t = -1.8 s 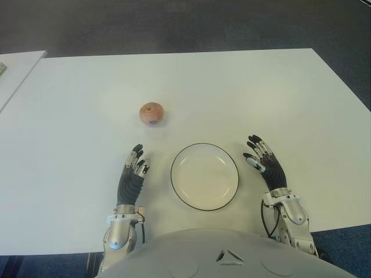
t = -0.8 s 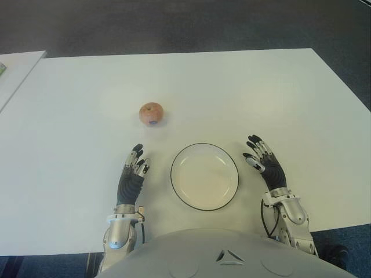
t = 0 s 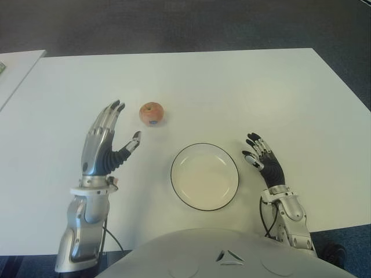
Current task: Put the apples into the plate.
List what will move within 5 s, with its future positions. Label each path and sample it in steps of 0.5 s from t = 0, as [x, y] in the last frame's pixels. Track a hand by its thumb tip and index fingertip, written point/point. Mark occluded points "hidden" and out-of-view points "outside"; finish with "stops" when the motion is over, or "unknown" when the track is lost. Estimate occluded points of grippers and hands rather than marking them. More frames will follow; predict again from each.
left robot hand: [139, 133]/[118, 101] [144, 129]/[128, 97] [150, 126]/[139, 94] [155, 122]/[149, 90] [152, 125]/[147, 97] [149, 128]/[146, 102] [150, 127]/[146, 102] [151, 126]/[148, 101] [153, 126]/[149, 101] [155, 126]/[150, 101] [157, 125]/[153, 100]
right robot hand: [243, 152]/[252, 133] [243, 151]/[252, 131] [243, 150]/[251, 128] [243, 149]/[251, 126] [244, 150]/[252, 127] stops

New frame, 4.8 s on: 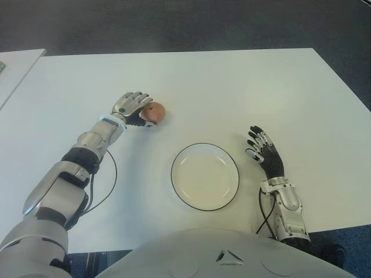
red apple: [154, 114] [153, 113] [153, 112] [152, 112] [152, 112] [153, 106] [156, 92] [158, 78] [158, 69] [179, 96] [208, 146]
left robot hand: [156, 125]/[152, 100] [159, 124]/[155, 99] [161, 124]/[157, 99] [158, 124]/[158, 100] [157, 124]/[158, 100] [158, 119]/[159, 93] [161, 108]/[161, 78] [164, 96]/[163, 62] [165, 89]/[162, 50] [183, 116]/[186, 78] [206, 167]/[218, 131]

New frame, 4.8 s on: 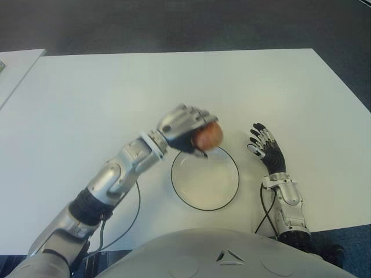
red apple: [207, 136] [209, 162] [208, 177] [207, 179] [211, 178] [216, 187] [213, 192] stops
left robot hand: [206, 156]/[217, 120] [205, 183]/[220, 148] [203, 198]/[219, 163] [202, 199]/[219, 165] [208, 201]/[222, 164] [217, 199]/[231, 155] [219, 175]/[221, 133] [194, 129]/[179, 107] [140, 149]/[142, 140] [147, 151]/[145, 138] [152, 151]/[148, 136]

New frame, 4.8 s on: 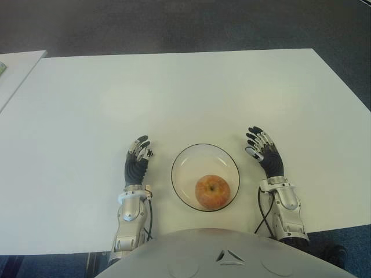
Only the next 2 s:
left robot hand: [151, 152]/[147, 137] [153, 151]/[151, 136] [155, 149]/[155, 135] [155, 149]/[154, 135] [154, 150]/[149, 134]

